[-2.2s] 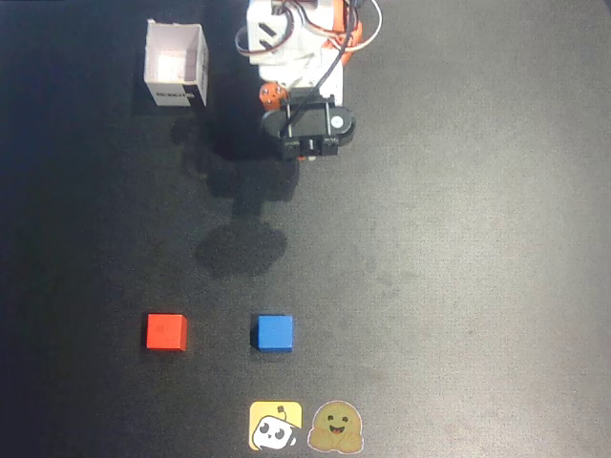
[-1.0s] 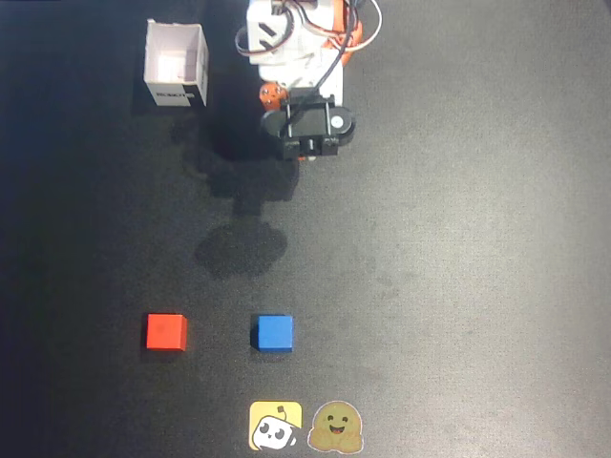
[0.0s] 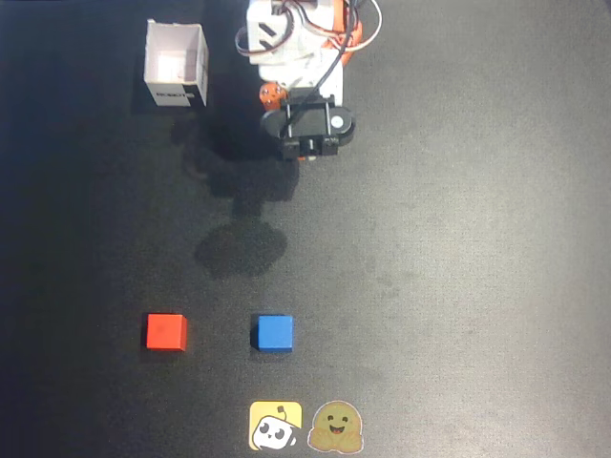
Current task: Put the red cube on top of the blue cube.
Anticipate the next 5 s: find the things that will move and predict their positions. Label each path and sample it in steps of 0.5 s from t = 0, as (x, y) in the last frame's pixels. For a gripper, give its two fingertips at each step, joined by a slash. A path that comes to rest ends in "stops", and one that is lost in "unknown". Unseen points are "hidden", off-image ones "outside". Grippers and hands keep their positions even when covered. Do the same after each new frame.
red cube: (166, 332) (166, 332) (166, 332) (166, 332) (166, 332) (166, 332) (167, 332) (169, 333) (171, 333) (174, 327) (177, 316)
gripper: (305, 156)/(305, 156) (305, 156)/(305, 156) (289, 169)/(289, 169) (210, 236)/(209, 236) (156, 289)/(156, 289) (148, 309)/(138, 307) (181, 323)/(142, 318) (186, 329)/(142, 324) (190, 332)/(154, 329) (187, 335)/(161, 332) (183, 321)/(157, 316)

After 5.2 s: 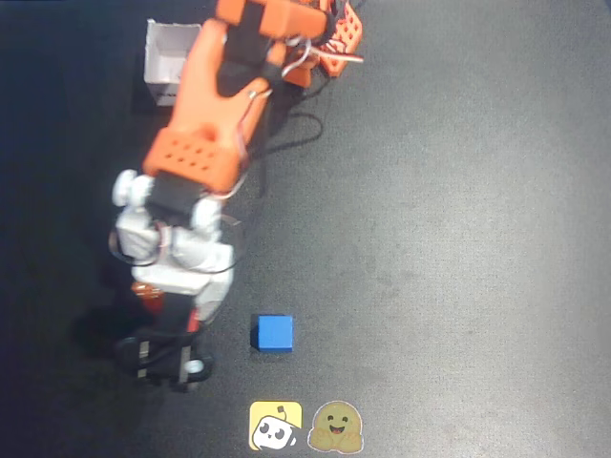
red cube: (179, 312) (252, 309) (272, 313) (274, 319) (274, 321) stops
gripper: (194, 316)/(168, 311) (267, 318)/(240, 316) (288, 316)/(261, 316) (288, 317)/(262, 317) (288, 320)/(262, 319) (288, 323)/(263, 322) (290, 323)/(261, 322) (291, 323)/(250, 321) (293, 317)/(250, 315) (295, 241)/(287, 241) (299, 141)/(299, 141)

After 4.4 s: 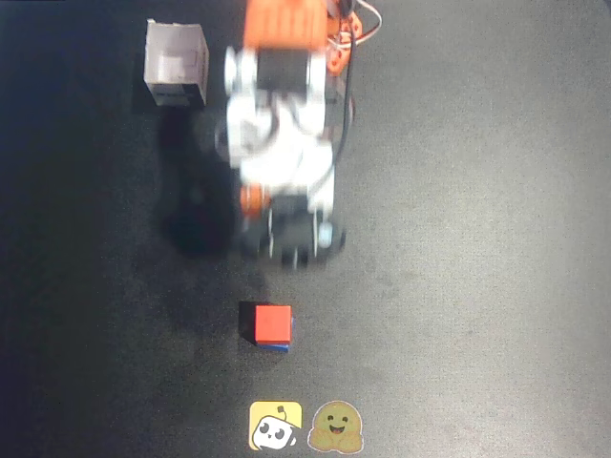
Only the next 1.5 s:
gripper: (294, 267)/(266, 267) (298, 151)/(298, 151) (301, 141)/(301, 141) (302, 159)/(302, 159)

